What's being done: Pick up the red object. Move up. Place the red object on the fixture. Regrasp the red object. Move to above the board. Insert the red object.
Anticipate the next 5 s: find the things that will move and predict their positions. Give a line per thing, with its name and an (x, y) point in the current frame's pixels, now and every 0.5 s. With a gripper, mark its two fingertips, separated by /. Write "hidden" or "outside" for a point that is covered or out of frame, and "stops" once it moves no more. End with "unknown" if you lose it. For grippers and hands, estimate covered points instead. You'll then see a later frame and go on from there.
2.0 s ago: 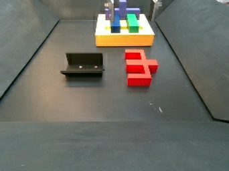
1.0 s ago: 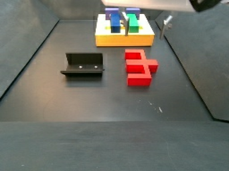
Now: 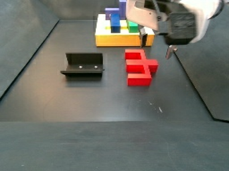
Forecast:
gripper: (143, 46)/(166, 56) (146, 48)/(162, 61) (149, 48)/(158, 62) (153, 48)/(155, 63) (154, 51)/(154, 66) (151, 54)/(154, 69) (148, 58)/(153, 73) (147, 62)/(150, 68) (149, 62)/(151, 69) (148, 61)/(150, 67) (146, 60)/(148, 66)

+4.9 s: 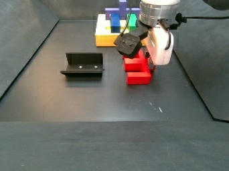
red three-pronged block: (138, 66) (140, 52) (137, 52) (126, 46) (116, 44) (107, 40) (100, 36) (93, 30) (88, 27) (84, 27) (83, 32)
gripper: (146, 61)/(149, 67) (149, 48)/(151, 54) (147, 48)/(149, 54) (134, 40)/(138, 46) (124, 37)/(129, 44) (114, 33)/(122, 38) (104, 28)/(113, 33) (95, 22)/(106, 25) (88, 19)/(99, 20) (81, 18)/(92, 20) (77, 20)/(89, 22)

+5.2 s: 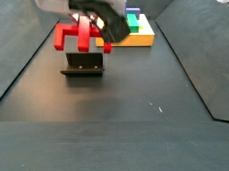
red three-pronged block: (83, 35) (87, 48) (86, 53) (83, 55) (81, 58) stops
gripper: (78, 24)/(90, 26) (82, 40)/(93, 40) (79, 41)/(91, 41) (75, 41)/(87, 40) (68, 42)/(90, 42) (63, 38)/(90, 37) (60, 34)/(87, 32) (58, 32)/(86, 28) (64, 31)/(92, 28) (61, 34)/(89, 34) (64, 38)/(91, 38)

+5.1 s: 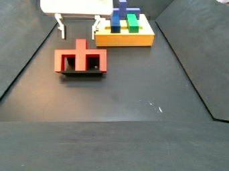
red three-pronged block: (81, 58) (81, 58) (81, 58) (81, 58) (82, 58) (83, 57) (81, 40) hidden hidden hidden hidden
gripper: (65, 39)/(92, 39) (66, 41)/(93, 41) (67, 46)/(93, 45) (75, 46)/(87, 46) (77, 46)/(88, 45) (78, 44)/(89, 44) (75, 28)/(87, 27) outside outside outside outside

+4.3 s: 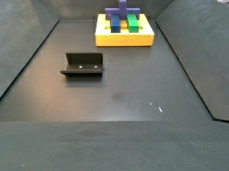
red three-pronged block: hidden hidden hidden hidden (123, 0) (124, 4) (124, 7) (125, 10) (125, 14) (124, 17) (125, 18)
gripper: outside outside outside outside outside outside outside outside (119, 4)/(129, 3) (119, 7)/(128, 6) (120, 8)/(129, 8)

